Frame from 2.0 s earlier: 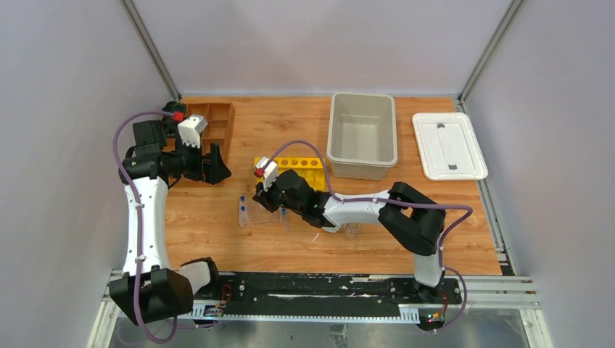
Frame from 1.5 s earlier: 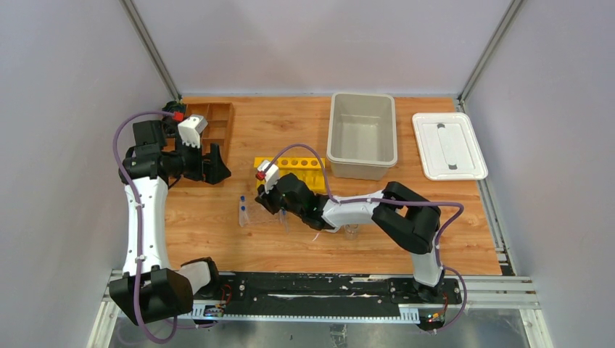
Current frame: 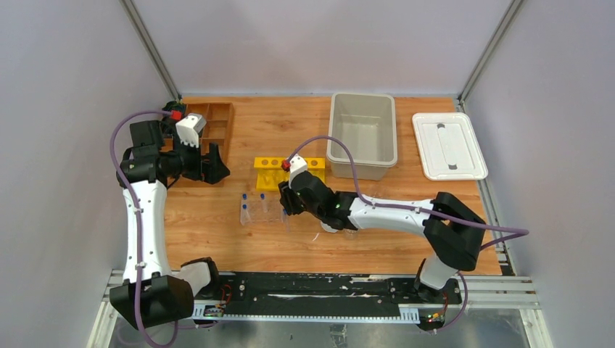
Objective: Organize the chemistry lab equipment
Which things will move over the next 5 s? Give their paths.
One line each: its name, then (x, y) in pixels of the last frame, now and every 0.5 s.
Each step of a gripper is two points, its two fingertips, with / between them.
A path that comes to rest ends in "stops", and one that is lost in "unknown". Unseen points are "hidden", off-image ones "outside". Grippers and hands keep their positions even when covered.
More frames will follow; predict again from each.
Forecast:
blue-capped test tube: (285, 219) (286, 220) (283, 205) (280, 189) (268, 174) (235, 160) (237, 161) (245, 170) (253, 179) (262, 192) (268, 207)
robot's left gripper: (205, 164)/(229, 170) (205, 163)/(229, 170) (205, 163)/(229, 170) (206, 163)/(230, 170) (224, 166)/(241, 176) (236, 170)/(244, 177) (238, 174)/(240, 175) (237, 177)/(239, 179) (234, 175)/(240, 180) (219, 166)/(239, 177) (213, 166)/(236, 174)
robot's right gripper: (281, 201)/(289, 195) (287, 219)/(296, 214) (284, 219)/(291, 214) (290, 210)/(290, 210) (266, 160)/(266, 160) (232, 154)/(232, 154) (225, 153)/(236, 149) (229, 155)/(236, 152) (230, 160)/(231, 160) (266, 185)/(267, 185) (260, 203)/(260, 202)

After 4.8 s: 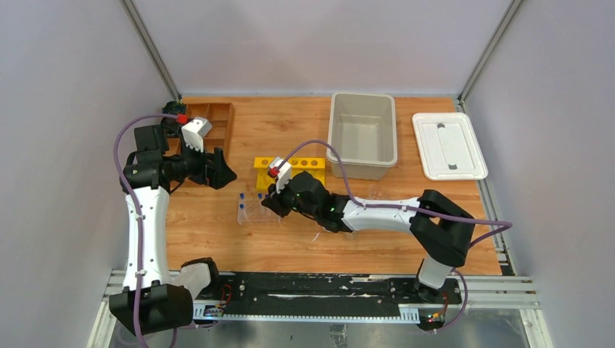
robot's right gripper: (263, 200)/(264, 199) (261, 205)/(262, 204) (262, 207)/(263, 206) (265, 208)/(266, 207) (265, 212)/(276, 199) (338, 175)/(354, 171) (369, 197)/(381, 195) (368, 198)/(376, 196) (367, 197)/(371, 196) (371, 186)/(372, 186) (350, 119)/(350, 119)

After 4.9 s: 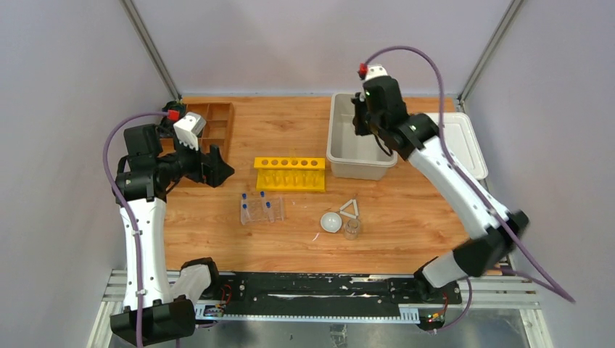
white clay triangle: (350, 210) (350, 210) (350, 210) (350, 210) (350, 210) (350, 210) (350, 210) (350, 210) (352, 208) (357, 193) (361, 157)
robot's right gripper: (357, 121)/(358, 121) (347, 129)/(347, 129) (347, 132)/(348, 132) (342, 118)/(349, 117) (356, 158)/(361, 157) (356, 201)/(362, 200) (352, 200)/(356, 199) (355, 208)/(361, 207) (356, 207)/(356, 207) (365, 182)/(365, 182) (382, 118)/(382, 118)

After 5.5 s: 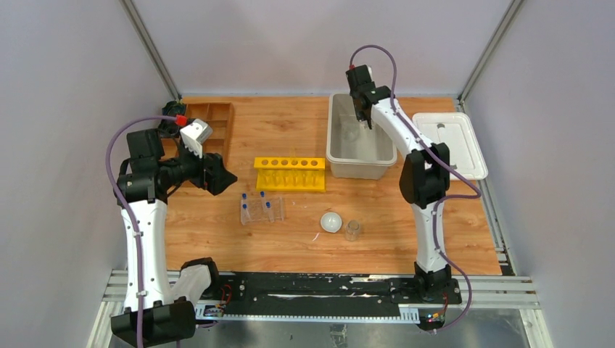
white clay triangle: (365, 122) (367, 133) (366, 138) stops
robot's right gripper: (371, 117)/(371, 117) (368, 127)/(368, 127) (368, 125)/(380, 123) (354, 144)/(369, 140) (351, 217)/(362, 212) (346, 227)/(362, 220) (351, 231)/(363, 226) (347, 229)/(359, 223) (348, 225)/(358, 221) (346, 222)/(356, 218) (351, 196)/(362, 192)

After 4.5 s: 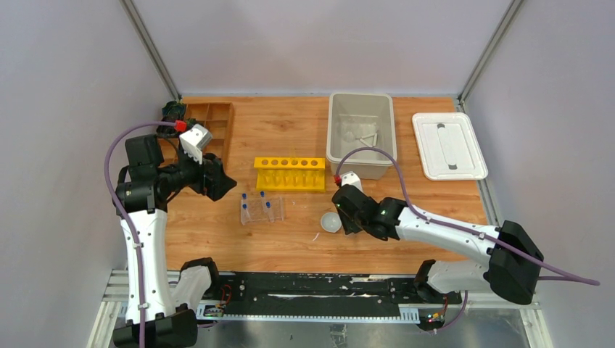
robot's right gripper: (346, 222)/(355, 218) (351, 202)/(361, 198) (374, 145)/(385, 143) (371, 141)/(381, 139) (371, 152)/(380, 150) (371, 157)/(381, 155) (373, 139)/(394, 137) (324, 220)/(337, 210) (318, 232)/(326, 225) (323, 223)/(323, 223) (333, 169)/(333, 169)

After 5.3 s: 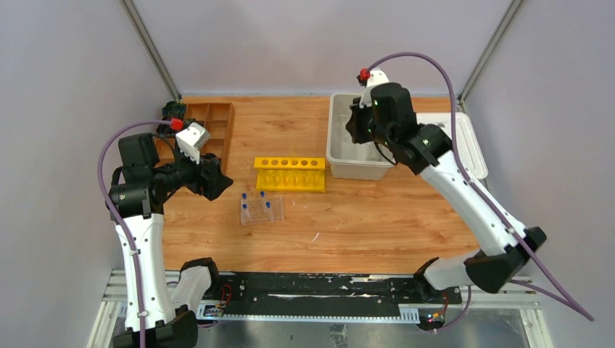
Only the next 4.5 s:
robot's left gripper: (211, 164)/(233, 179) (211, 164)/(233, 179) (211, 164)/(232, 180) (210, 163)/(233, 180) (211, 163)/(233, 179) (212, 163)/(234, 179) (214, 164)/(234, 180) (214, 164)/(234, 180) (223, 168)/(240, 183) (229, 171)/(244, 184)
robot's right gripper: (348, 126)/(348, 126) (339, 146)/(339, 146) (333, 154)/(333, 154) (330, 151)/(343, 150) (409, 104)/(430, 110) (413, 147)/(427, 148) (422, 156)/(432, 157) (421, 154)/(423, 155) (413, 156)/(414, 157) (413, 146)/(413, 146)

